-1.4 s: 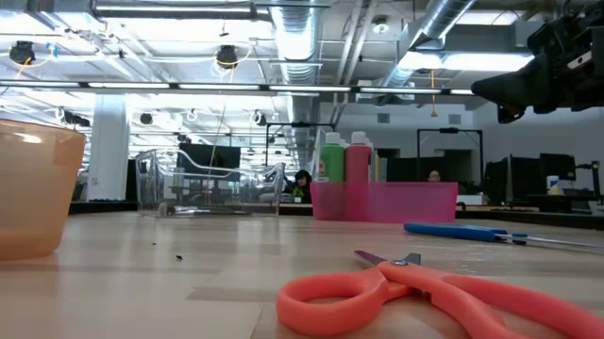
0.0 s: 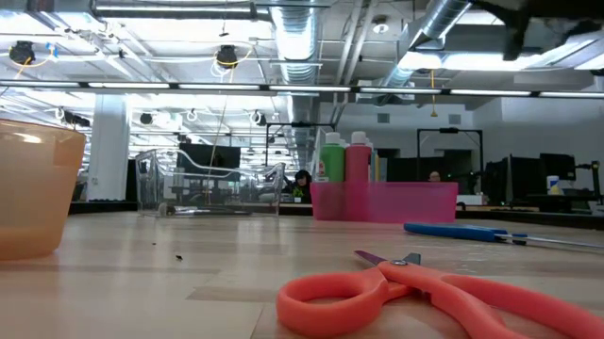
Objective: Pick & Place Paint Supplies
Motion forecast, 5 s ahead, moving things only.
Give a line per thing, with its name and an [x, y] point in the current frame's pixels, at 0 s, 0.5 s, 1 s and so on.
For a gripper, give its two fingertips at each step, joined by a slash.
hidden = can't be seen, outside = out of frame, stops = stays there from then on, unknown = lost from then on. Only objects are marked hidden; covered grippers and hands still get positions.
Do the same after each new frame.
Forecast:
red-pink handled scissors: hidden hidden hidden hidden hidden [600, 270] [597, 269] [596, 269] [588, 267] [578, 257] [493, 209]
robot's right gripper: outside/[467, 2] [444, 46]/[426, 63] [602, 129]/[523, 141] outside outside outside [523, 178]/[521, 179] [592, 201]/[535, 209] outside/[587, 278] [544, 274]/[543, 274] [499, 256]/[499, 256]

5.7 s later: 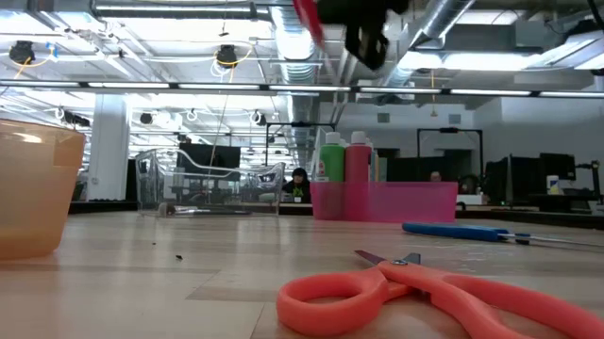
red-pink handled scissors: [308, 13] [215, 122] [123, 232] [123, 232] [123, 232] [123, 232] [123, 232] [123, 232] [123, 232] [123, 232] [131, 231]
robot's left gripper: outside outside outside [167, 68]/[170, 58] [203, 57]/[211, 41] [212, 50]/[221, 31] [200, 55]/[206, 39] [153, 92]/[135, 74] [151, 141]/[120, 131] [175, 185]/[140, 176] [188, 218]/[149, 218]
robot's right gripper: [318, 33]/[318, 33] outside outside outside outside outside outside outside outside outside outside/[488, 71]

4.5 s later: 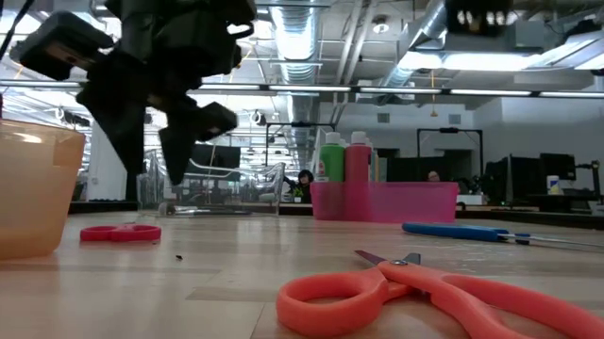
red-pink handled scissors: [123, 232] [131, 231] [140, 230] [149, 230] hidden hidden hidden hidden hidden hidden hidden
robot's left gripper: [175, 185]/[140, 176] [188, 218]/[149, 218] [179, 238]/[155, 239] [184, 237]/[182, 237] [202, 197]/[201, 197] [228, 82]/[228, 82] outside outside outside outside [102, 5]/[102, 5]
robot's right gripper: outside outside/[488, 71] outside/[484, 66] outside/[481, 67] outside/[479, 66] outside/[460, 65] [393, 5]/[391, 62] [357, 5]/[357, 55] [355, 7]/[355, 56] [355, 8]/[355, 57] [358, 13]/[358, 61]

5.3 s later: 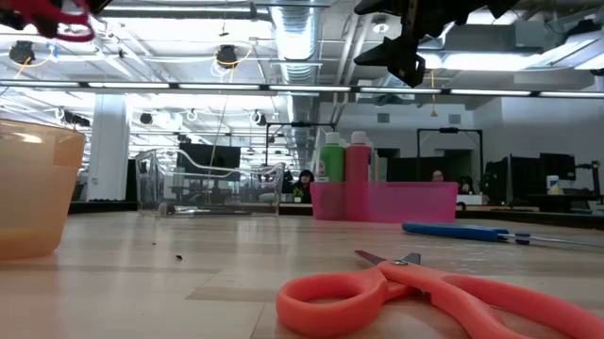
red-pink handled scissors: [45, 15] [6, 77] hidden hidden hidden hidden hidden hidden hidden hidden hidden
robot's left gripper: [50, 34]/[50, 34] outside outside outside outside [192, 6]/outside [321, 53]/[321, 52] [367, 92]/[367, 92] [402, 103]/[402, 103] [342, 187]/[342, 187] [404, 174]/[413, 167]
robot's right gripper: [360, 16]/[359, 63] [361, 14]/[360, 61] [364, 10]/[361, 59] [365, 10]/[361, 59] [368, 5]/[363, 56] [403, 20]/[394, 73] [541, 40]/[504, 100] outside outside outside outside

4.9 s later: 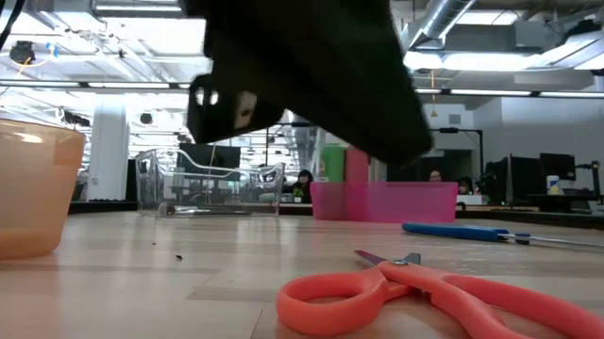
orange handled scissors: [420, 293] [420, 293] [426, 294] [402, 291] [364, 278] [323, 264] [309, 91] hidden hidden hidden hidden
robot's left gripper: [409, 163]/[412, 161] [361, 216]/[395, 198] [347, 285]/[379, 285] [281, 299]/[291, 311] [268, 286]/[268, 290] [271, 285]/[271, 286] [295, 142]/[295, 142] outside outside outside outside
robot's right gripper: outside outside outside outside outside outside outside outside outside outside [510, 27]/[510, 27]

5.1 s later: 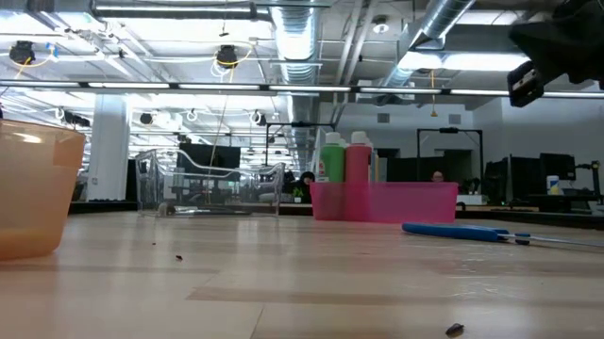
robot's left gripper: outside outside outside outside outside outside outside [289, 33]/[289, 33] [277, 4]/[277, 4] outside outside
robot's right gripper: [512, 33]/[512, 33] [512, 59]/[512, 59] [513, 60]/[511, 62] [513, 60]/[510, 62] [513, 60]/[511, 62] [513, 61]/[511, 62] [513, 60]/[510, 62] [513, 60]/[510, 62] [500, 22]/[499, 24] [483, 44]/[483, 48] [542, 156]/[542, 162]

